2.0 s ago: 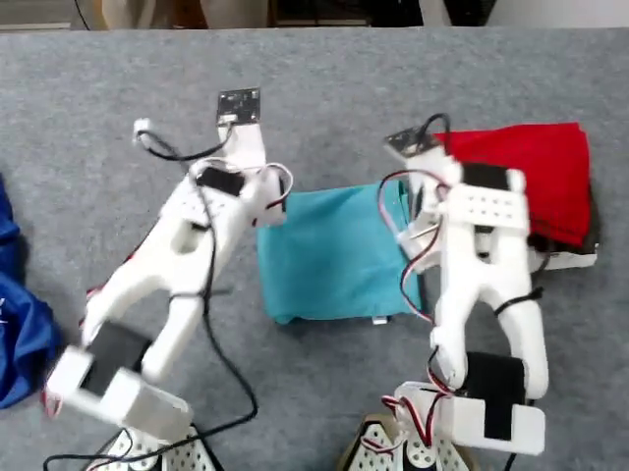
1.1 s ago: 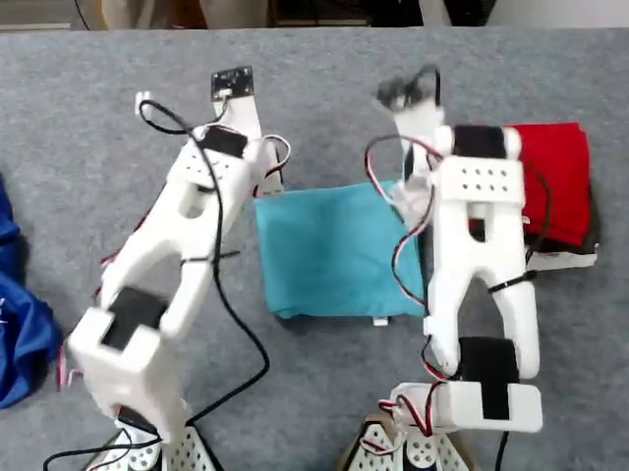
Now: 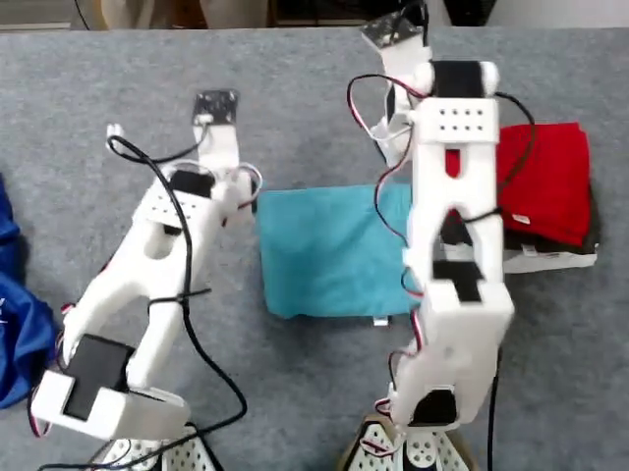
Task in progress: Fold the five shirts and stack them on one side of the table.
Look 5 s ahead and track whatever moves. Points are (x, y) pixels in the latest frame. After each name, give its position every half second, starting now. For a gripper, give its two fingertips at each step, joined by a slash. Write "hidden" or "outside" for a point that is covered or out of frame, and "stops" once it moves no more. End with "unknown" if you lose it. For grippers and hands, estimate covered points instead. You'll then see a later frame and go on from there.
folded turquoise shirt: (343, 251) (343, 251) (343, 251) (341, 249) (337, 246) (413, 167) (504, 155) (532, 170) (536, 174) stops
blue shirt with white print: (14, 310) (14, 310) (14, 310) (14, 310) (14, 310) (14, 310) (14, 310) (14, 310) (14, 310) (14, 310) (28, 307)
left gripper: (228, 229)/(240, 228) (232, 212)/(243, 211) (209, 233)/(220, 231) (209, 233)/(220, 231) (209, 233)/(220, 231) (209, 233)/(220, 231) (209, 233)/(220, 231) (207, 232)/(218, 230) (197, 229)/(207, 227) outside (54, 276)/(63, 271)
right gripper: (395, 174)/(405, 170) (407, 243)/(417, 239) (372, 281)/(407, 285) (359, 278)/(395, 286) (366, 265)/(382, 269) (440, 192)/(451, 194) (532, 187)/(543, 191) (566, 211)/(580, 216) (567, 206)/(593, 217) (505, 192)/(539, 192) (479, 186)/(515, 182)

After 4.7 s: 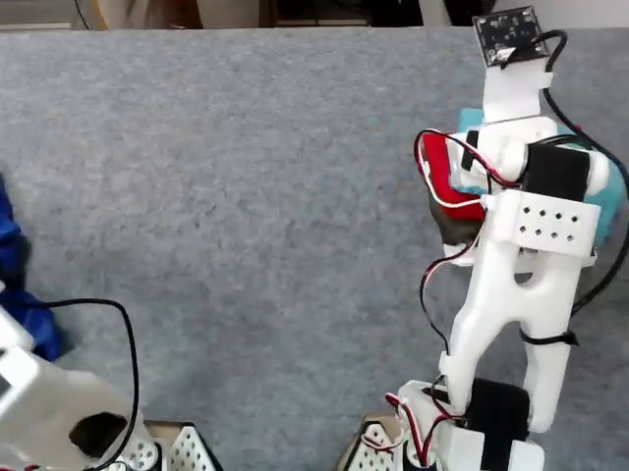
blue shirt with white print: (14, 310) (37, 304) (106, 303) (175, 301) (223, 292) (244, 275) (262, 271) (261, 276) (263, 267) stops
left gripper: outside (54, 276)/(63, 271) (68, 300)/(81, 283) (82, 325)/(100, 296) (100, 340)/(117, 315) (126, 330)/(140, 322) (124, 281)/(141, 270) (116, 242)/(138, 230) (167, 269)/(197, 264) (159, 249)/(193, 229) (171, 245)/(198, 229)
right gripper: (481, 186)/(517, 182) (478, 186)/(514, 182) (374, 204)/(402, 197) (271, 222)/(289, 213) (222, 211)/(233, 202) (273, 173)/(283, 167) (331, 197)/(343, 191) (338, 232)/(359, 222) (321, 200)/(354, 188) (327, 206)/(361, 192) (336, 209)/(367, 196)

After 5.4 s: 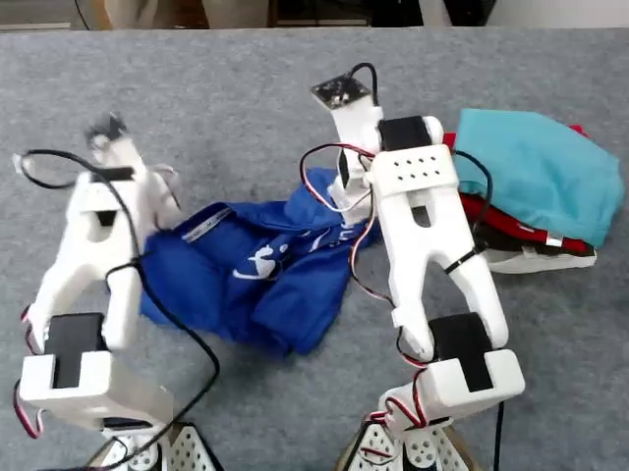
blue shirt with white print: (265, 263) (262, 238) (259, 219) (259, 219) (259, 219) (259, 219) (261, 216) (262, 213) (242, 224) (229, 236) (246, 246)
left gripper: (160, 234)/(170, 229) (129, 180)/(150, 162) (111, 146)/(144, 122) (154, 206)/(192, 195) (202, 290)/(240, 280) (220, 294)/(245, 289) (223, 289)/(240, 286) (221, 283)/(232, 281) (135, 308)/(145, 306) (79, 313)/(87, 307) (67, 292)/(76, 287)
right gripper: (352, 225)/(374, 213) (352, 218)/(377, 206) (353, 209)/(378, 196) (352, 190)/(378, 177) (355, 186)/(380, 173) (356, 186)/(381, 174) (362, 182)/(384, 171) (369, 177)/(388, 167) (285, 195)/(304, 182) (262, 216)/(278, 204) (336, 223)/(346, 217)

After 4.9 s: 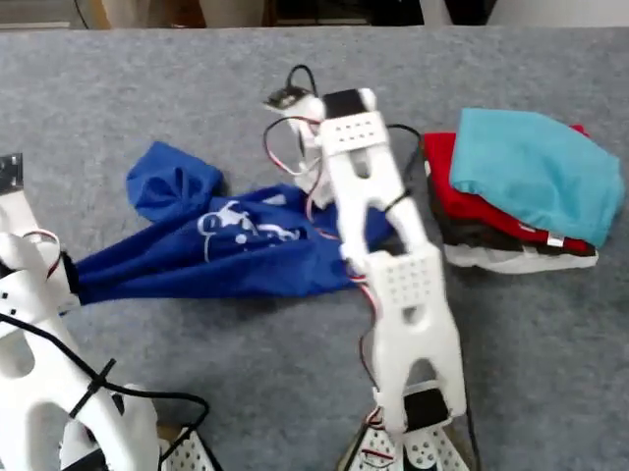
blue shirt with white print: (239, 238) (274, 277) (279, 286) (277, 290) (277, 298) (278, 299) (277, 294) (274, 285) (278, 292) (284, 303) (287, 308)
left gripper: (67, 297)/(76, 291) (70, 273)/(79, 267) (57, 245)/(65, 238) (53, 262)/(61, 255) (64, 295)/(72, 288) (71, 310)/(79, 303) (71, 311)/(79, 304) (71, 311)/(79, 304) (68, 313)/(76, 307) (65, 316)/(72, 309) (64, 317)/(72, 310)
right gripper: (320, 209)/(330, 203) (397, 279)/(407, 273) (424, 300)/(444, 284) (337, 256)/(363, 238) (242, 232)/(264, 215) (203, 219)/(218, 205) (193, 199)/(203, 190) (204, 181)/(212, 172) (211, 220)/(220, 211) (217, 274)/(226, 264) (225, 281)/(240, 263)

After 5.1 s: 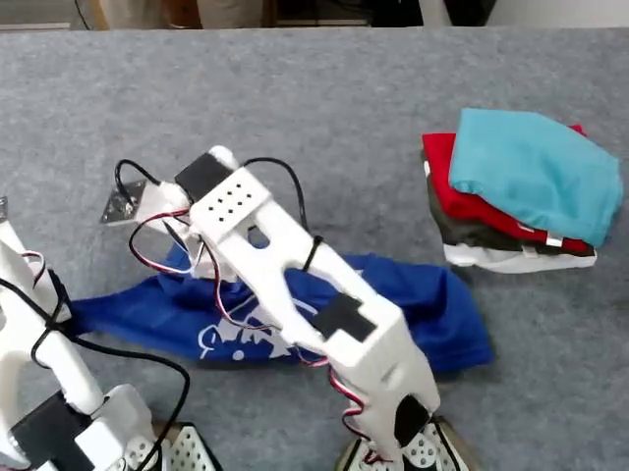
blue shirt with white print: (287, 308) (287, 304) (287, 304) (287, 304) (286, 302) (285, 300) (286, 303) (266, 255) (241, 196) (228, 147) (310, 209)
left gripper: (64, 317)/(72, 310) (63, 317)/(71, 310) (63, 317)/(71, 310) (63, 317)/(71, 310) (63, 317)/(71, 310) (63, 317)/(71, 311) (63, 319)/(71, 312) (40, 253)/(48, 246) (11, 170)/(18, 164) outside outside
right gripper: (227, 281)/(244, 260) (198, 229)/(218, 206) (210, 239)/(230, 222) (187, 269)/(204, 249) (187, 243)/(202, 226) (200, 222)/(212, 208) (195, 241)/(205, 231) (229, 156)/(241, 150) (272, 44)/(288, 43) (403, 0)/(425, 0) (604, 15)/(627, 15)

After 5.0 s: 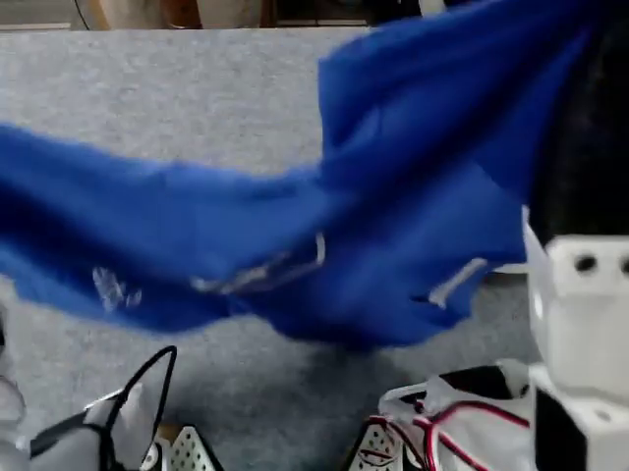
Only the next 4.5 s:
blue shirt with white print: (310, 209) (316, 252) (231, 200) (229, 186) (248, 214) (267, 241) (268, 251) (265, 257) stops
left gripper: outside (0, 280)/(8, 275) (15, 164)/(26, 160) (30, 116)/(38, 113) (71, 209)/(80, 205) (113, 301)/(122, 297) (118, 340)/(131, 341) (114, 361)/(131, 369) (102, 349)/(120, 352) (89, 337)/(110, 336)
right gripper: (604, 15)/(627, 15) (537, 0)/(569, 0) (285, 0)/(301, 0) (265, 0)/(278, 0) (301, 88)/(312, 84) (336, 177)/(346, 168) (375, 234)/(384, 225) (409, 278)/(420, 268) (402, 273)/(420, 256) (393, 266)/(416, 244)

